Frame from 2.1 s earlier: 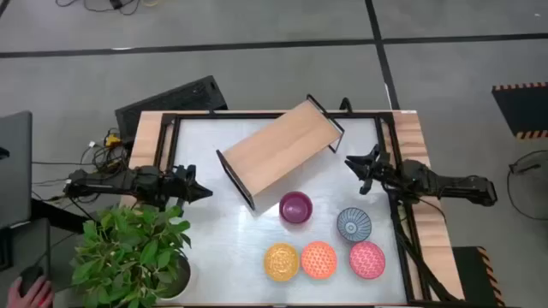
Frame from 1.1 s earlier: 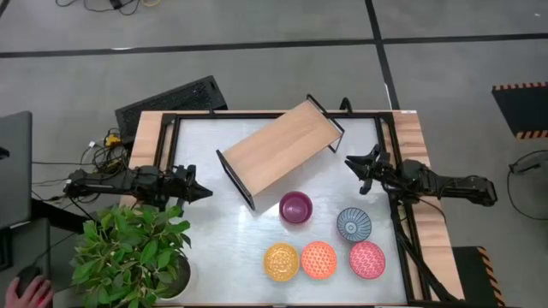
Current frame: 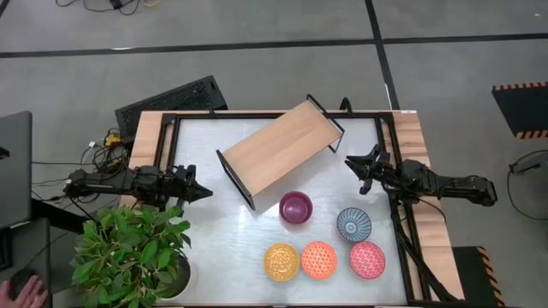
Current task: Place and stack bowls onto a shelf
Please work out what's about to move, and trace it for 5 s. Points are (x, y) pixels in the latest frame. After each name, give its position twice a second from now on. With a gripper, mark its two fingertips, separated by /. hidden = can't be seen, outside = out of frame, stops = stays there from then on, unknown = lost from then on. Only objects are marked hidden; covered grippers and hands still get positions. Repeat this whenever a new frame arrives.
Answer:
robot's left gripper: (213, 195)/(213, 195) (213, 195)/(213, 195) (214, 191)/(214, 191) (214, 178)/(214, 178) (203, 157)/(202, 158) (189, 134)/(183, 142) (245, 143)/(244, 156) (289, 183)/(286, 199) (292, 204)/(283, 216) (299, 211)/(293, 224) (299, 216)/(295, 226)
robot's right gripper: (345, 161)/(346, 157) (345, 161)/(346, 157) (345, 161)/(346, 157) (345, 161)/(346, 157) (345, 161)/(346, 157) (349, 157)/(349, 154) (354, 154)/(352, 153) (346, 165)/(346, 163) (344, 175)/(343, 174) stops

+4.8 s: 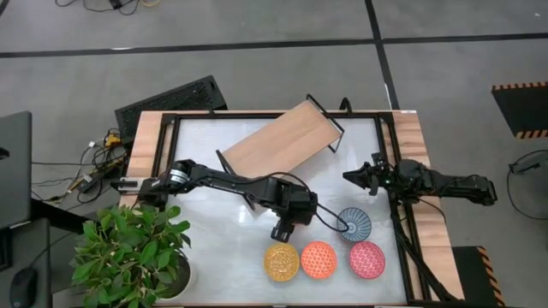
translucent purple bowl: hidden hidden hidden hidden hidden (297, 210) (297, 209) (297, 208) (293, 228) (291, 230) (290, 232)
translucent red bowl: hidden hidden hidden hidden hidden (297, 211) (297, 210) (297, 210) (293, 228) hidden hidden
robot's left gripper: (299, 215)/(294, 226) (298, 218)/(295, 227) (299, 223)/(297, 232) (298, 222)/(296, 230) (297, 225)/(296, 225) (296, 221)/(296, 221) (296, 216)/(296, 216) (299, 211)/(299, 211) (301, 213)/(301, 213) (297, 236)/(294, 243) (297, 238)/(295, 246)

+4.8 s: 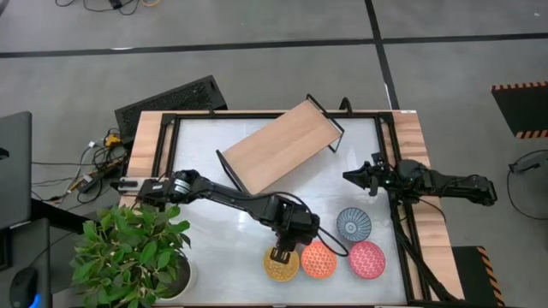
translucent purple bowl: (290, 232) hidden hidden hidden hidden hidden hidden (296, 213) (299, 207) (303, 198) (309, 185)
robot's left gripper: (297, 238)/(294, 246) (299, 242)/(296, 250) (297, 242)/(296, 246) (297, 238)/(294, 246) (294, 242)/(293, 248) (294, 243)/(294, 243) (293, 236)/(293, 236) (293, 227)/(293, 227) (296, 221)/(296, 221) (301, 212)/(301, 212) (304, 205)/(304, 205)

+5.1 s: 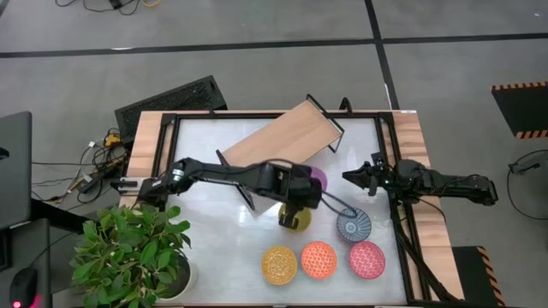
translucent purple bowl: (310, 182) (301, 127) (298, 127) (297, 132) stops
robot's left gripper: (306, 200)/(306, 200) (302, 146)/(302, 146) (298, 140)/(298, 140) (295, 147)/(295, 147) (298, 143)/(296, 149) (303, 161)/(299, 172) (299, 202)/(294, 211) (291, 226)/(287, 235) (288, 226)/(284, 235) (289, 226)/(287, 230) (292, 228)/(289, 234)

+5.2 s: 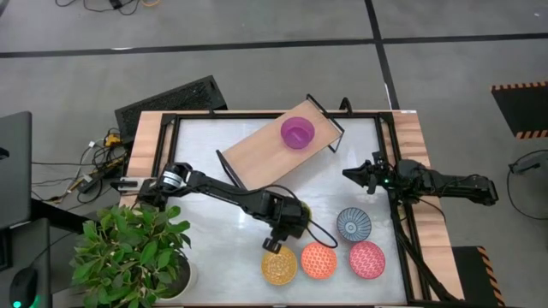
translucent yellow bowl: (295, 216) (295, 216) (295, 208) (296, 203) hidden hidden hidden (310, 189) stops
translucent green bowl: (295, 216) (295, 216) (295, 209) hidden hidden hidden hidden (310, 190) stops
translucent red bowl: (295, 216) (295, 216) hidden hidden hidden hidden (298, 204) stops
robot's left gripper: (291, 230)/(289, 234) (290, 232)/(290, 232) (293, 221)/(293, 221) (296, 218)/(296, 218) (298, 218)/(298, 218) (299, 209)/(299, 209) (301, 210)/(301, 210) (306, 208)/(306, 208) stops
robot's right gripper: (343, 173)/(343, 171) (343, 173)/(343, 171) (343, 173)/(343, 171) (343, 173)/(343, 171) (343, 173)/(343, 171) (343, 173)/(343, 171) (343, 173)/(343, 172) (342, 181)/(342, 179) (335, 185)/(335, 183) (330, 189)/(330, 187) (328, 191)/(327, 188)

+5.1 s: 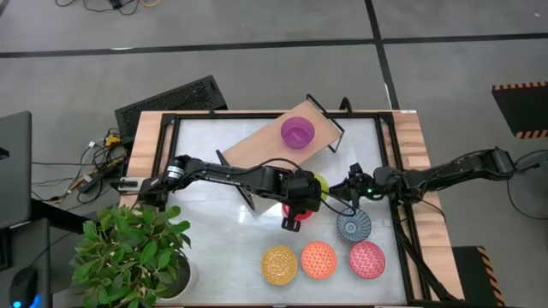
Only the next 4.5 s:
translucent yellow bowl: (313, 188) (314, 188) (310, 187) (311, 186) (311, 185) (314, 181) (315, 170) (310, 133) (304, 122) (299, 128)
translucent green bowl: (313, 189) (313, 189) (310, 188) (310, 188) (311, 187) (306, 195) (301, 204) stops
robot's left gripper: (310, 206)/(310, 206) (311, 205)/(311, 205) (309, 204)/(309, 204) (309, 203)/(309, 203) (310, 203)/(310, 203) (314, 205)/(314, 205) (319, 187)/(319, 187) (311, 134)/(311, 134) (306, 141)/(306, 141) (309, 141)/(309, 141)
robot's right gripper: (327, 191)/(327, 189) (326, 194)/(326, 192) (326, 194)/(325, 192) (324, 199)/(323, 197) (324, 202)/(323, 200) (323, 199)/(323, 197) (323, 200)/(323, 198) (323, 198)/(323, 196) stops

